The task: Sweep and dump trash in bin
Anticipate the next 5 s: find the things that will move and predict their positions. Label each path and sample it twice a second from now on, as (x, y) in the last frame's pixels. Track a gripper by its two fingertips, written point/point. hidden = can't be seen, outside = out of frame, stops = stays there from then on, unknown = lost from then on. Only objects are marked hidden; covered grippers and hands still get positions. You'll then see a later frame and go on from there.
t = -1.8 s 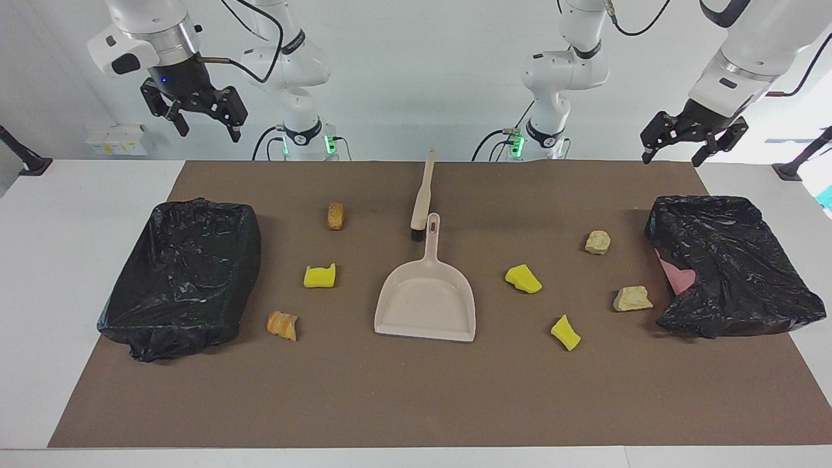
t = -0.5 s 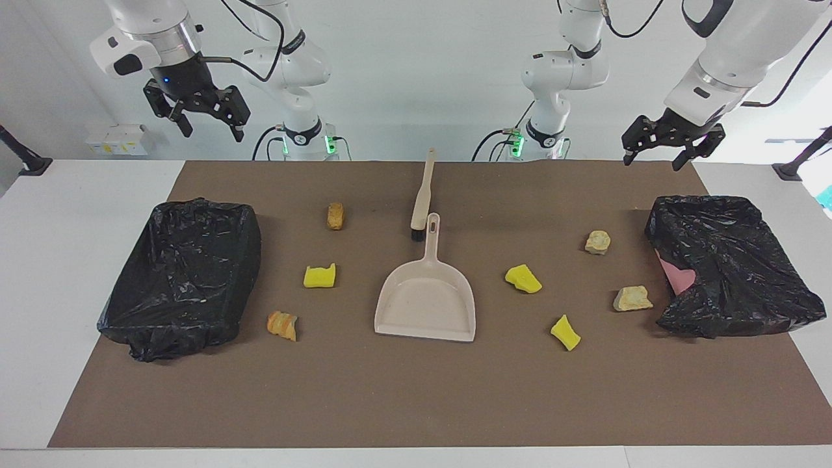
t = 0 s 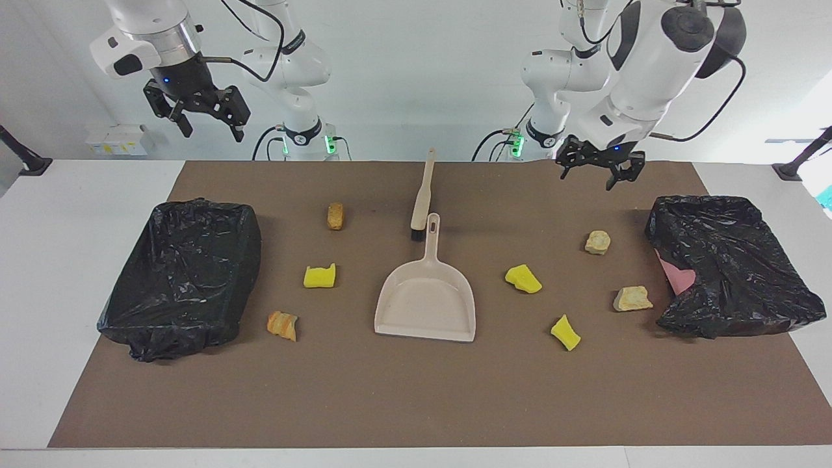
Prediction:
beige hand brush: (422, 199) (422, 199) (422, 199) (422, 199) (422, 199) (431, 202) (462, 212) (510, 224) (553, 230) (594, 231) (633, 232)
yellow sponge piece: (523, 278) (523, 278) (523, 278) (523, 278) (523, 278) (523, 278) (523, 278) (530, 283) (545, 290) stops
robot's left gripper: (569, 176)/(611, 185) (507, 176)/(544, 189) (445, 172)/(478, 183) (410, 163)/(439, 172) (408, 170)/(435, 177) (424, 179)/(433, 181) (468, 188)/(476, 188) (516, 198)/(525, 198) (548, 197)/(558, 195) (583, 202)/(593, 198) (613, 211)/(621, 207)
robot's right gripper: (191, 133)/(238, 138) (191, 133)/(238, 138) (191, 133)/(238, 138) (191, 128)/(239, 132) (213, 157)/(260, 161) (310, 221)/(353, 227) (388, 239)/(427, 246) (414, 246)/(449, 252) (416, 243)/(447, 247) (424, 243)/(435, 244) (405, 239)/(417, 237)

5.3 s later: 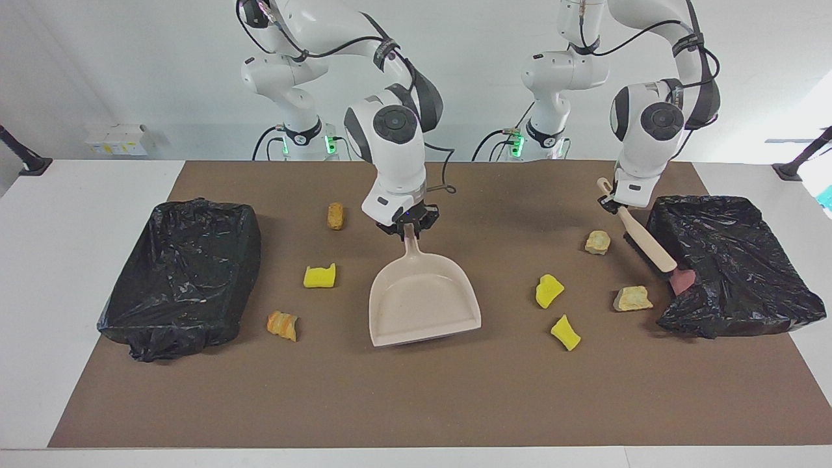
beige dustpan: (422, 294) (423, 282) (416, 275) (407, 262) stops
beige hand brush: (641, 234) (559, 252) (532, 259) (569, 270) (627, 276) (638, 283) (567, 280) (523, 264) (527, 265) (534, 270) (502, 264)
yellow sponge piece: (549, 290) (534, 291) (509, 292) (497, 292) (497, 292) (497, 292) (497, 292) (489, 292) (485, 291) (482, 290) (467, 284)
yellow sponge piece: (566, 333) (566, 333) (566, 333) (566, 333) (566, 333) (566, 333) (559, 332) (506, 314) (499, 311) (496, 310) (478, 307)
rounded pale bread piece: (598, 242) (537, 247) (507, 248) stops
pale bread wedge: (632, 299) (632, 299) (632, 299) (632, 299) (631, 299) (624, 296) (557, 286) (508, 271) (494, 269) (492, 269) (479, 264)
robot's left gripper: (582, 219)/(591, 216) (533, 229)/(541, 227) (512, 228)/(521, 229) (556, 237)/(566, 237) (627, 245)/(637, 244) (625, 254)/(634, 254) (567, 249)/(577, 251) (520, 231)/(529, 234) (537, 234)/(547, 237) (534, 237)/(543, 240) (483, 226)/(491, 230)
robot's right gripper: (386, 242)/(397, 236) (363, 257)/(369, 248) (361, 264)/(363, 254) (353, 264)/(352, 253) (352, 261)/(353, 250) stops

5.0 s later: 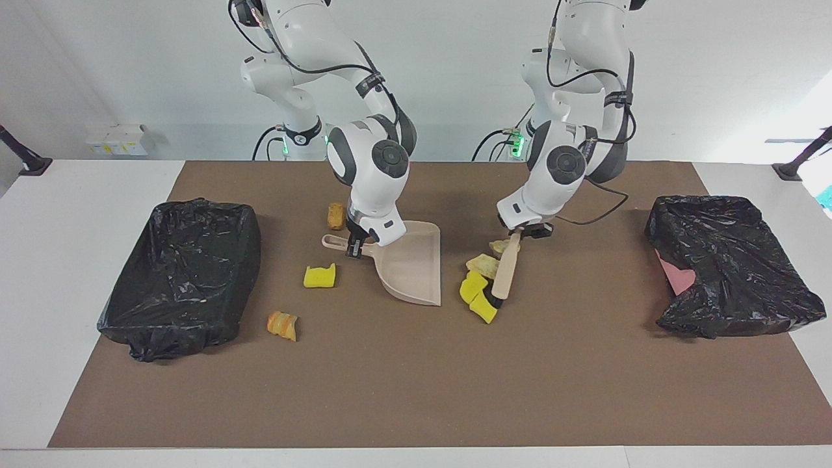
beige dustpan: (404, 260) (404, 260) (403, 261) (402, 261) (402, 261) (400, 262) (398, 263) (397, 264) (397, 265) (369, 281) (319, 280)
beige hand brush: (507, 266) (439, 238) (473, 236) (512, 233) (493, 234) (447, 233) (452, 242) (467, 226) (459, 213) (448, 200) (443, 200)
yellow sponge piece: (472, 286) (402, 260) (401, 261) (399, 261) (399, 261) (394, 268) (391, 273) (390, 274) (389, 276) (359, 289) (304, 288)
yellow sponge piece: (482, 308) (420, 287) (420, 288) (420, 290) (420, 290) (417, 291) (415, 292) (413, 294) (413, 295) (378, 313) (318, 315)
rounded pale bread piece: (503, 247) (503, 247) (503, 247) (495, 247) (480, 248) (433, 249) (418, 256) (417, 256) (416, 257) (392, 274) (347, 275)
pale bread wedge: (484, 266) (414, 238) (413, 238) (412, 239) (412, 239) (399, 244) (393, 247) (391, 248) (391, 250) (366, 264) (318, 260)
robot's left gripper: (488, 227)/(496, 231) (449, 212)/(457, 217) (487, 207)/(496, 209) (517, 197)/(526, 195) (486, 206)/(494, 205) (428, 208)/(437, 209) (438, 217)/(447, 217) (454, 202)/(462, 201) (429, 171)/(438, 170) (430, 177)/(443, 175) (445, 201)/(475, 195)
robot's right gripper: (350, 255)/(352, 245) (350, 255)/(352, 245) (348, 256)/(350, 245) (348, 256)/(350, 245) (348, 256)/(350, 245) (347, 256)/(349, 246) (344, 257)/(346, 247) (343, 258)/(345, 247) (341, 259)/(344, 249) (311, 266)/(316, 255) (227, 253)/(236, 243)

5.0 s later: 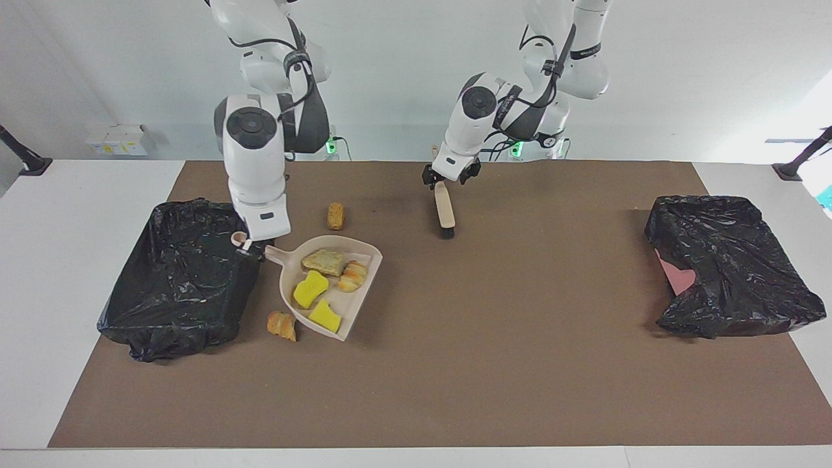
beige dustpan: (325, 281) (239, 268) (175, 249) (150, 237) (149, 233) (152, 234) (146, 232) (140, 228) (138, 221) (176, 226) (228, 245)
yellow sponge piece: (311, 289) (220, 274) (155, 256) (139, 245) (145, 241) (154, 243) (161, 242) (172, 242) (194, 246) (203, 252) hidden
yellow sponge piece: (325, 316) (228, 300) (164, 278) (161, 260) (169, 255) (178, 256) (182, 255) (190, 255) (203, 256) hidden hidden
rounded pale bread piece: (352, 276) (271, 265) (208, 246) (192, 234) (216, 233) (216, 235) (223, 235) (225, 235) (225, 235) (225, 235) hidden
pale bread wedge: (324, 261) (244, 248) (179, 230) (160, 219) (172, 215) (177, 216) (181, 216) (186, 217) (194, 220) hidden hidden
robot's left gripper: (442, 199)/(472, 193) (501, 225)/(533, 222) (571, 218)/(609, 219) (621, 189)/(664, 191) stops
robot's right gripper: (234, 254)/(242, 244) (148, 235)/(159, 226) (90, 222)/(101, 213) (74, 214)/(82, 204) (73, 214)/(79, 203) (75, 214)/(80, 204) (66, 214)/(68, 202) (51, 204)/(53, 191) (55, 195)/(58, 182) (101, 186)/(108, 175) (174, 200)/(187, 193)

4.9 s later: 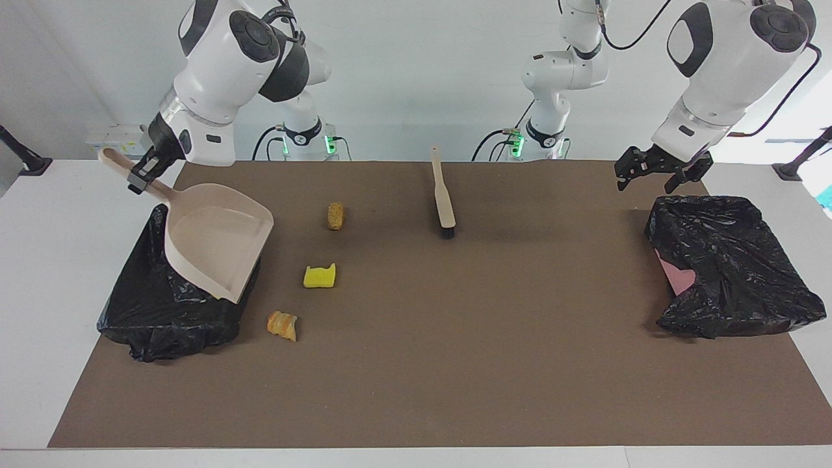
beige dustpan: (211, 235) (289, 279) (345, 311) (417, 321) (458, 317) stops
robot's left gripper: (622, 187)/(666, 189) (622, 187)/(666, 189) (622, 187)/(666, 189) (622, 187)/(666, 189) (622, 187)/(666, 189) (622, 187)/(666, 189) (622, 188)/(666, 190) (599, 211)/(643, 215) (529, 248)/(570, 253) (470, 253)/(508, 257) (444, 253)/(480, 255)
robot's right gripper: (157, 195)/(168, 187) (242, 218)/(257, 214) (336, 246)/(351, 245) (412, 259)/(425, 259) (443, 259)/(456, 259) (451, 257)/(463, 256) (449, 261)/(461, 261) (441, 248)/(472, 247) (428, 181)/(464, 178) (419, 160)/(451, 155) (422, 171)/(452, 167)

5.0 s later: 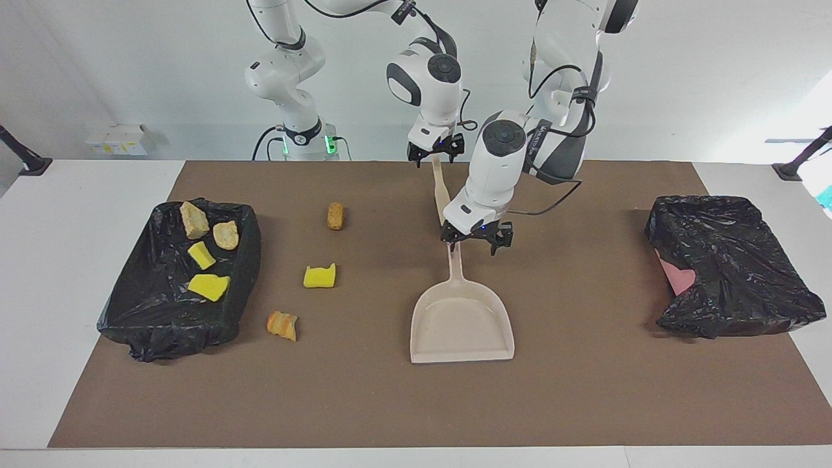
beige dustpan: (460, 317) (460, 317) (458, 317) (462, 319) (477, 314) (488, 305) (487, 296) (481, 283) (465, 261) (452, 244) (448, 244)
beige hand brush: (442, 198) (442, 198) (443, 194) (404, 180) (347, 182) (324, 188) (332, 203) (350, 227) (370, 243) (392, 240) (420, 227)
small brown bread roll: (335, 216) (335, 216) (335, 216) (335, 216) (335, 216) (335, 216) (342, 220) (365, 234) (390, 243) (408, 241) (445, 244)
robot's left gripper: (444, 252)/(481, 254) (439, 262)/(472, 263) (449, 265)/(461, 265) (452, 266)/(463, 266) (479, 261)/(491, 263) (506, 249)/(518, 255) (523, 252)/(533, 260) (530, 252)/(535, 262) (511, 238)/(514, 248) (498, 228)/(500, 237) (492, 229)/(495, 238)
robot's right gripper: (422, 170)/(451, 166) (426, 173)/(448, 170) (435, 170)/(443, 169) (410, 151)/(418, 151) (356, 153)/(364, 156) (337, 158)/(344, 162) (347, 173)/(355, 177) (366, 201)/(374, 205) (381, 212)/(389, 215) (400, 208)/(408, 209) (413, 199)/(422, 199)

